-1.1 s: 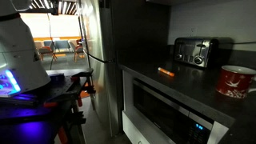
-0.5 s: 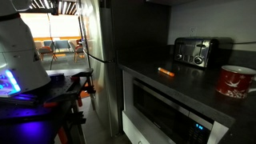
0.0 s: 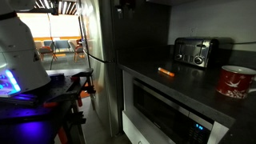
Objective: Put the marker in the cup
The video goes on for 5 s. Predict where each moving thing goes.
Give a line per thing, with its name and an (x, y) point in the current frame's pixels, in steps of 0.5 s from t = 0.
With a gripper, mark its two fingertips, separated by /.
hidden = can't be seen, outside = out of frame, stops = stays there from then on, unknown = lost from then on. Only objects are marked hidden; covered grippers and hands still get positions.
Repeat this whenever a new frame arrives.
orange marker: (166, 72) (166, 72) (166, 72) (166, 72) (166, 72) (167, 72) (170, 70) (187, 62) (200, 52) (216, 45) (237, 44)
gripper: (123, 19)/(132, 19) (140, 42)/(150, 41) (152, 59)/(162, 56) (157, 66)/(167, 63) (164, 71)/(174, 68) (170, 76)/(176, 74) (175, 74)/(177, 73) (195, 61)/(197, 61) (208, 46)/(210, 46) (224, 34)/(226, 34) (248, 31)/(250, 31)

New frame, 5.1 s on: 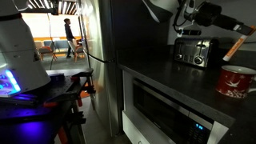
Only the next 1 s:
orange marker: (239, 44) (248, 59) (247, 71)
gripper: (250, 33)/(252, 33) outside (249, 50)/(254, 49)

